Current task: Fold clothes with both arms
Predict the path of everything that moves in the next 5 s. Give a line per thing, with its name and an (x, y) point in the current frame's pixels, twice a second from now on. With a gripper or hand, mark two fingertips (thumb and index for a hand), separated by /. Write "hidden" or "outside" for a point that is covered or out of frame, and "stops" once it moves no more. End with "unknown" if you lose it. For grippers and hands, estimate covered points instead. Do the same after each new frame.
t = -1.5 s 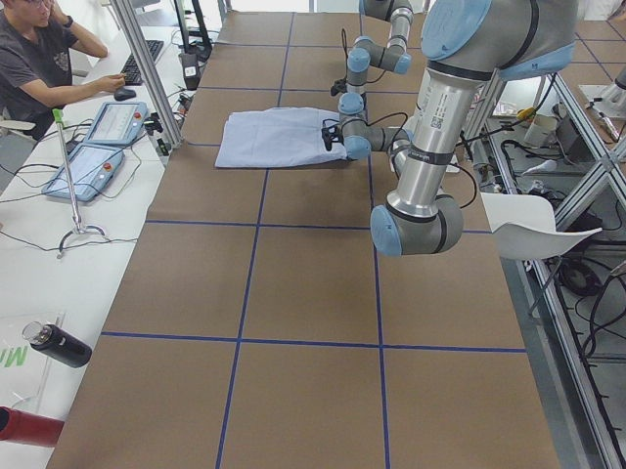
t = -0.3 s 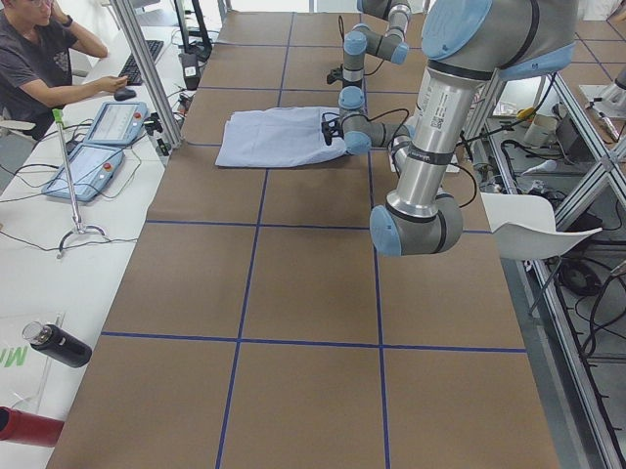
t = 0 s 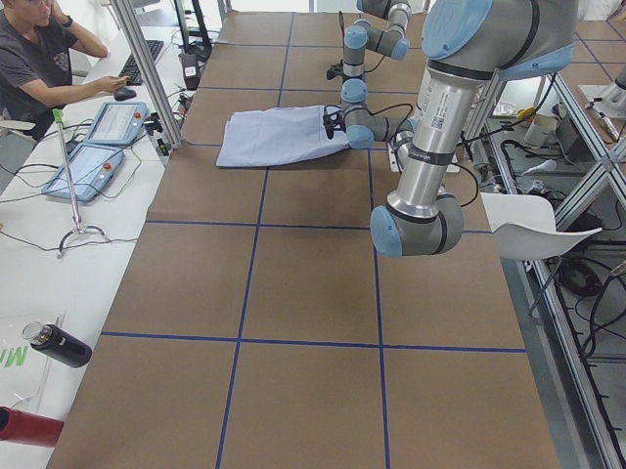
light blue garment: (286, 136) (299, 138) (311, 141) (319, 142) (323, 144) (326, 146) (321, 148) (316, 151) (310, 152) (306, 152) (303, 151)
hand on the left: (50, 12)/(46, 3) (47, 13)/(44, 10) (44, 13)/(43, 17) (55, 24)/(55, 30) (80, 44)/(82, 50) (104, 63)/(108, 69) (104, 63)/(107, 68) (104, 62)/(107, 68) (104, 62)/(107, 67) (105, 62)/(110, 67) (107, 62)/(114, 67)
hand on the right: (119, 76)/(127, 77) (119, 76)/(127, 77) (119, 76)/(127, 76) (118, 74)/(125, 75) (114, 70)/(122, 71) stops
robot's left gripper: (351, 146)/(351, 145) (368, 133)/(367, 133) (379, 134)/(379, 133) (391, 124)/(391, 124) (391, 116)/(391, 116) (373, 121)/(373, 121) (350, 127)/(350, 127) (324, 136)/(324, 135) (305, 140)/(305, 140) (292, 151)/(292, 151) (283, 154)/(283, 154)
robot's right gripper: (350, 117)/(351, 117) (359, 111)/(359, 111) (377, 100)/(378, 100) (386, 88)/(386, 88) (380, 85)/(380, 85) (361, 90)/(361, 89) (344, 90)/(344, 90) (330, 94)/(330, 94) (317, 99)/(317, 99) (302, 110)/(303, 110) (296, 118)/(296, 118)

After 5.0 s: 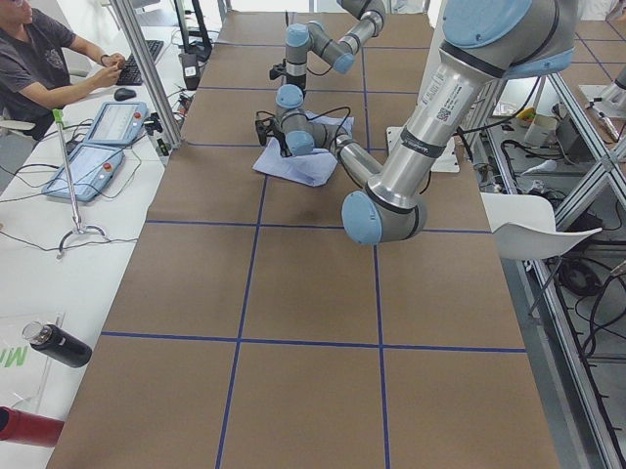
robot's left gripper: (283, 154)/(283, 154) (278, 155)/(278, 155) (272, 157)/(272, 156) (268, 156)/(263, 142) (282, 148)/(277, 129) (311, 142)/(310, 139) (325, 153)/(323, 149) (338, 158)/(334, 145) (345, 156)/(343, 146) stops
robot's right gripper: (296, 118)/(296, 118) (292, 122)/(292, 122) (290, 122)/(290, 122) (279, 118)/(287, 112) (275, 115)/(288, 107) (277, 114)/(289, 106) (277, 113)/(289, 105) (277, 112)/(289, 105) (277, 112)/(289, 104) (278, 107)/(290, 100) (280, 101)/(289, 93)

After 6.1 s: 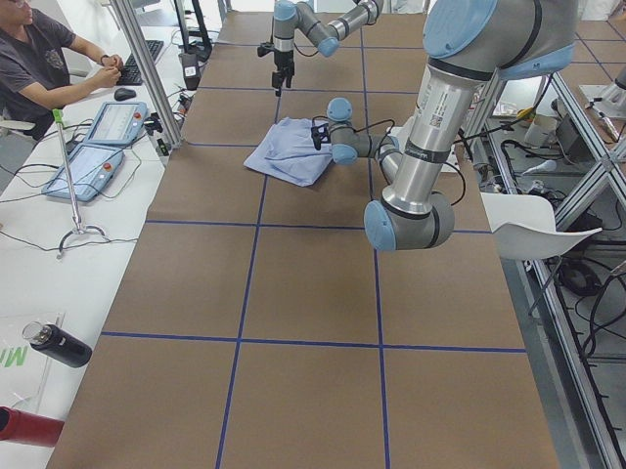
robot's left gripper: (340, 156)/(339, 149) (341, 151)/(340, 151) (337, 139)/(337, 139) (329, 118)/(329, 118) (313, 113)/(312, 113) (300, 111)/(300, 111) (293, 112)/(293, 112) (285, 113)/(285, 112) (278, 119)/(276, 101) (263, 126)/(261, 104) (247, 146)/(246, 123)
robot's right gripper: (280, 98)/(289, 90) (280, 97)/(289, 89) (279, 91)/(288, 83) (284, 85)/(291, 77) (290, 78)/(295, 70) (289, 76)/(294, 67) (288, 75)/(293, 67) (287, 75)/(292, 66) (287, 74)/(292, 66) (287, 70)/(292, 62) (294, 55)/(296, 46)

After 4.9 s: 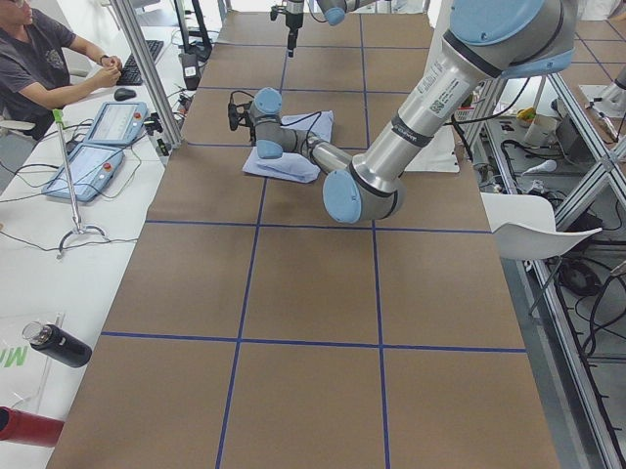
robot's left gripper: (252, 140)/(250, 118) (237, 158)/(241, 136) (226, 202)/(237, 180) (218, 260)/(235, 235) (220, 307)/(239, 279) (232, 337)/(249, 307) (264, 328)/(274, 296) (273, 338)/(283, 304) (275, 343)/(285, 309) stops
robot's right gripper: (292, 59)/(295, 50) (296, 46)/(296, 37) (300, 38)/(299, 28) (301, 24)/(301, 17) (306, 18)/(307, 11) (311, 17)/(313, 11) (311, 18)/(313, 11) (313, 19)/(316, 13) (314, 20)/(317, 14) (315, 14)/(317, 7) (320, 11)/(320, 3)

